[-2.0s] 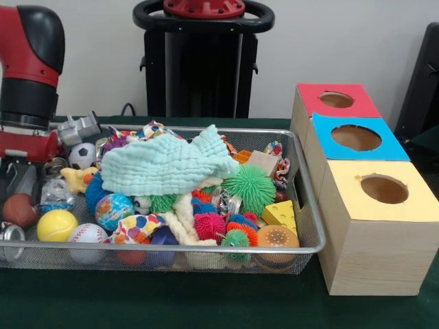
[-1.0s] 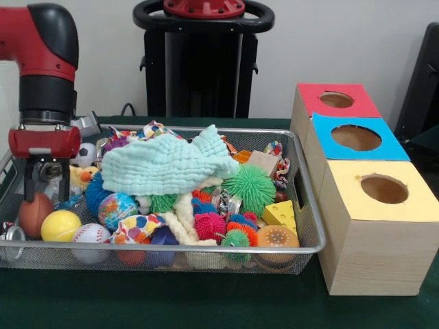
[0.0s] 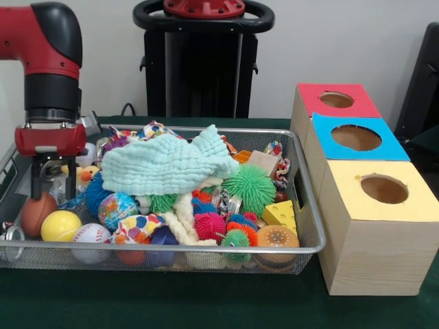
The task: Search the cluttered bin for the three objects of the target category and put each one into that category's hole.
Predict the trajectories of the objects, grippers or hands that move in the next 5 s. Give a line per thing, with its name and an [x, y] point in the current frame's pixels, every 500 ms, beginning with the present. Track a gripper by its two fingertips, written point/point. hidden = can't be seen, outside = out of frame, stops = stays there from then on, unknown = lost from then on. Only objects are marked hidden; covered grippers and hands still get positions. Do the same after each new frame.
crushed clear plastic bottle with blue label: [67, 194] [67, 194] [67, 195] [65, 195] [64, 195] [64, 195] [65, 195] [67, 198] [65, 202] [62, 202] [60, 200]
brown toy football: [38, 215] [36, 213] [34, 213] [33, 213] [32, 213] [32, 213] [32, 213] [32, 213] [29, 212] [26, 213] [24, 214]
yellow tennis ball: [61, 230] [58, 230] [56, 231] [55, 231] stops
blue globe ball: [117, 211] [115, 212] [113, 211] [108, 211] [102, 210] stops
gripper: [63, 198]/[37, 199] [75, 195]/[50, 196] [104, 190]/[79, 192] [106, 190]/[82, 190] [84, 186]/[59, 185] [58, 178]/[32, 177] [73, 185]/[49, 184] [78, 190]/[54, 190] [66, 195]/[56, 195] [61, 196]/[52, 195] [50, 183]/[50, 183]

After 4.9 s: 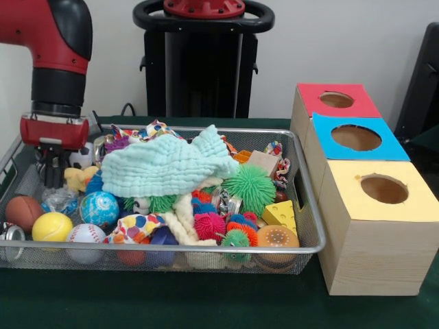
gripper: [50, 187]/[50, 187] [47, 161]/[47, 161] [49, 155]/[48, 155] [56, 156]/[31, 153] [68, 162]/[43, 159] [96, 176]/[72, 175] [87, 182]/[64, 181] [68, 171]/[43, 168] [59, 167]/[34, 163] [85, 183]/[61, 182] [89, 191]/[65, 191]

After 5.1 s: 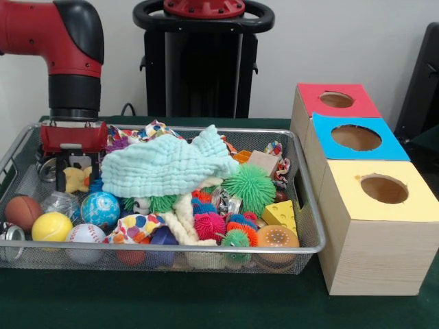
crushed clear plastic bottle with blue label: [60, 206] [60, 204] [60, 204] [61, 205] [63, 206] [63, 205] [63, 203] [70, 202] [71, 203] [69, 204] [68, 205]
brown toy football: [24, 214] [24, 214] [24, 214] [24, 214] [24, 214] [25, 212] [27, 204] stops
blue globe ball: [100, 210] [99, 210] [99, 210] [99, 210] [97, 210] [97, 210] [97, 210] [93, 210] [88, 210] stops
white baseball: [86, 243] [86, 243] [86, 243] [85, 243] [84, 243] [84, 243] [84, 243] [80, 243] stops
gripper: [87, 192]/[63, 192] [76, 192]/[51, 191] [76, 192]/[50, 191] [77, 196]/[51, 195] [63, 204]/[35, 202] [59, 219]/[31, 218] [65, 213]/[39, 212] [82, 198]/[57, 197] [85, 198]/[61, 197] [83, 199]/[58, 199] [76, 203]/[54, 203]

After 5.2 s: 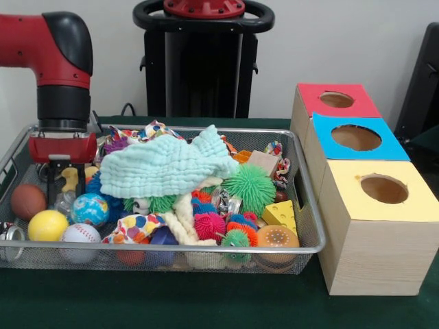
crushed clear plastic bottle with blue label: [67, 206] [67, 206] [60, 199] [50, 174] [44, 149] [56, 129] [79, 116] [111, 129] [91, 158] [40, 199] [39, 201]
yellow tennis ball: [49, 229] [49, 229] [43, 239] [38, 240] [34, 242] [34, 242] [34, 242] [34, 242] [34, 242] [36, 242] [38, 242]
blue globe ball: [90, 212] [91, 212] [93, 210] [78, 213] [67, 216] [74, 215] stops
gripper: [73, 204]/[54, 204] [73, 204]/[54, 204] [69, 194]/[50, 194] [54, 169]/[34, 168] [47, 145]/[27, 143] [59, 123]/[38, 120] [84, 109]/[64, 107] [113, 97]/[95, 96] [146, 88]/[146, 88] [185, 88]/[185, 88] [162, 85]/[162, 85]

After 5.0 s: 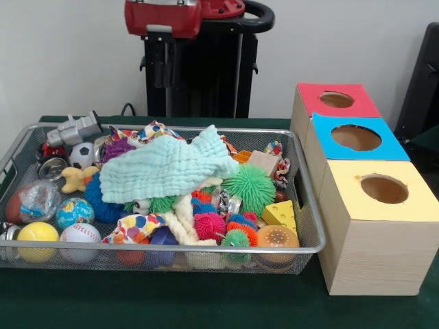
crushed clear plastic bottle with blue label: [39, 202] [39, 202] [39, 202] [39, 202] [39, 202] [39, 202] [39, 202] [39, 202] [37, 199] [32, 197] [23, 194]
brown toy football: [23, 206] [23, 206] [23, 206] [23, 206] [23, 206] [23, 206] [23, 206] [23, 206] [26, 200] [32, 192] [42, 182]
blue globe ball: [75, 216] [75, 216] [75, 216] [75, 216] [75, 216] [75, 216] [75, 216] [75, 216] [71, 217] [66, 217] [58, 213]
gripper: [157, 85]/[157, 85] [143, 88]/[116, 84] [121, 98]/[94, 94] [87, 121]/[59, 117] [67, 143]/[37, 138] [57, 167]/[27, 162] [56, 186]/[27, 181] [54, 199]/[25, 194] [54, 208]/[26, 203] [37, 213]/[9, 208] [27, 210]/outside

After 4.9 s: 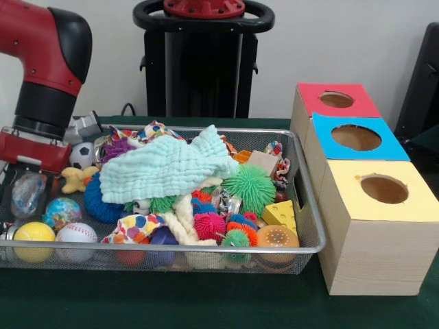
crushed clear plastic bottle with blue label: [28, 195] [25, 194] [37, 193] [48, 192] [61, 193] [70, 178] [73, 151] [73, 122] [73, 104] [95, 84] [132, 71]
brown toy football: [39, 185] [43, 179] [43, 176] [43, 174] [41, 180] stops
blue globe ball: [62, 216] [59, 210] [68, 212] [73, 215] [84, 216] [83, 218] [67, 219] stops
white baseball: [76, 243] [76, 242] [75, 242] [75, 242] [85, 243] [90, 243] [83, 243] stops
gripper: [32, 212]/[4, 207] [28, 208]/[1, 203] [46, 204]/[21, 200] [55, 206]/[31, 203] [62, 209]/[49, 208] [72, 206]/[60, 205] [66, 171]/[61, 171] [62, 141]/[57, 141] [60, 125]/[55, 124] [72, 103]/[66, 102] [135, 84]/[129, 83]

